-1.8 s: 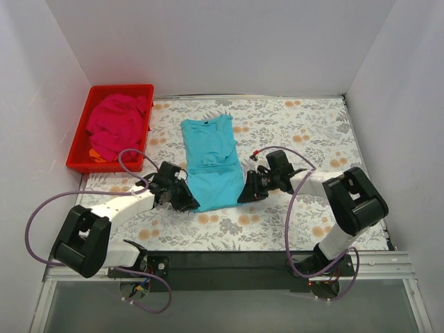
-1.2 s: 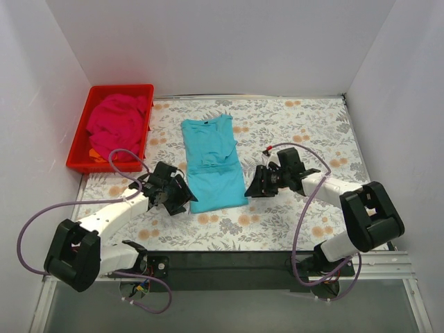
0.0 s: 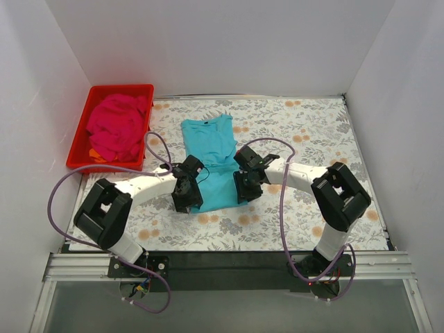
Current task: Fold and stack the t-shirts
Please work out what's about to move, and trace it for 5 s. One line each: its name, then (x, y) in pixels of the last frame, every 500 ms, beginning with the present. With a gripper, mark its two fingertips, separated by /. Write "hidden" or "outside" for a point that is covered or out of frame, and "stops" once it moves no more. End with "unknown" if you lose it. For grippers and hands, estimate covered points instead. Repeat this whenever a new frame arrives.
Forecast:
turquoise t-shirt: (213, 165) (213, 185) (214, 200) (214, 192) (213, 184) (212, 178) (212, 177) (212, 176) (210, 176) (209, 176) (208, 172)
robot's left gripper: (188, 212)/(199, 208) (192, 234)/(194, 233) (196, 246)/(199, 245) (190, 198)/(193, 197) (184, 179)/(187, 177) (185, 171)/(187, 169) (184, 171)/(186, 169) (181, 175)/(183, 173) (175, 175)/(180, 172) (178, 169)/(186, 164) (183, 165)/(188, 162)
robot's right gripper: (239, 202)/(246, 201) (248, 221)/(249, 221) (249, 234)/(250, 233) (241, 190)/(242, 190) (237, 169)/(238, 169) (235, 160)/(236, 160) (235, 160)/(236, 160) (231, 157)/(232, 156) (229, 154)/(239, 152) (221, 155)/(226, 152) (218, 155)/(223, 154)

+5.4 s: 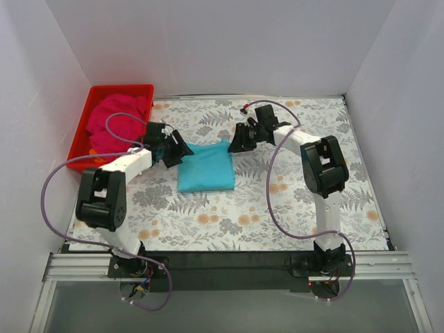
turquoise t-shirt: (207, 167) (207, 168) (207, 168) (207, 168) (207, 167) (207, 167) (208, 167) (237, 160) (284, 149) (293, 147) (293, 147)
robot's left gripper: (182, 161)/(193, 153) (188, 188)/(193, 183) (179, 192)/(187, 185) (186, 155)/(192, 151) (183, 158)/(193, 151) (157, 166)/(177, 155) (147, 185)/(168, 174) stops
robot's right gripper: (227, 151)/(232, 151) (220, 173)/(223, 174) (233, 177)/(235, 177) (219, 143)/(221, 144) (227, 145)/(232, 148) (231, 157)/(243, 160) (224, 168)/(234, 168) (262, 159)/(263, 159) (320, 148)/(336, 148) (298, 169)/(307, 183) (294, 162)/(299, 175)

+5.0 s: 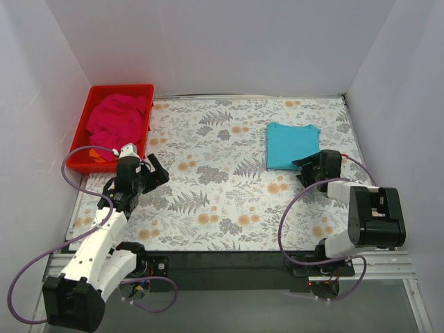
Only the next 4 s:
turquoise t-shirt: (293, 147) (297, 142) (300, 138) (303, 134) (298, 132) stops
robot's left gripper: (147, 182)/(167, 172) (147, 183)/(167, 173) (147, 184)/(167, 174) (147, 184)/(167, 174) (147, 184)/(166, 174) (147, 183)/(166, 173) (127, 159)/(148, 143) (98, 169)/(122, 154) (87, 173)/(116, 161)
robot's right gripper: (295, 163)/(298, 174) (307, 160)/(308, 161) (322, 147)/(322, 148) (310, 151)/(312, 159) (290, 146)/(293, 153) (294, 143)/(300, 156) (323, 128)/(345, 140) (329, 135)/(361, 142) (336, 147)/(371, 152)

